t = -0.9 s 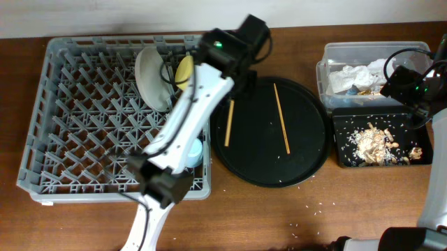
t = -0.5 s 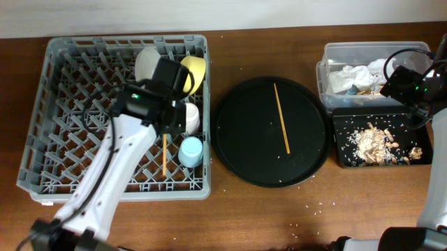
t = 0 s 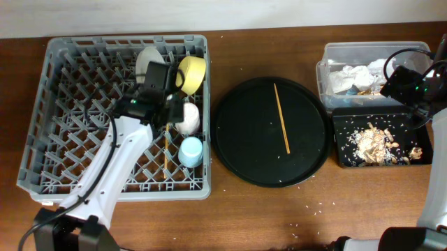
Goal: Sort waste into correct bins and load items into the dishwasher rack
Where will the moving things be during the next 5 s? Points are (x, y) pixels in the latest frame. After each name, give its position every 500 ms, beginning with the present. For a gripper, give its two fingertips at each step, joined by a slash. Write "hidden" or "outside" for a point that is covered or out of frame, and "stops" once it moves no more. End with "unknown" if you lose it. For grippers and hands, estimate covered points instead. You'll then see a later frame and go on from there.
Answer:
wooden chopstick: (281, 119) (281, 119) (281, 119) (281, 119) (283, 120) (284, 121) (286, 123) (262, 95) (200, 102) (169, 123) (168, 128)
robot's left gripper: (154, 105)/(176, 106) (265, 93)/(285, 98) (279, 111)/(292, 114) (281, 117)/(288, 119) (279, 117)/(287, 119) (273, 129)/(282, 134) (279, 138)/(282, 139) (261, 116)/(261, 116) (163, 107)/(163, 107) (151, 136)/(170, 136) (139, 106)/(181, 103)

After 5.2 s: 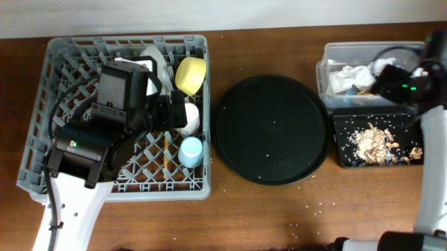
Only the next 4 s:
robot's left gripper: (140, 106)/(182, 103) (140, 107)/(182, 104) (140, 106)/(182, 104) (140, 106)/(182, 104) (119, 106)/(161, 103) (105, 148)/(147, 150) (114, 159)/(153, 162) stops
robot's right gripper: (383, 86)/(421, 105) (323, 105)/(361, 109) (315, 147)/(347, 150) (313, 149)/(345, 152) stops

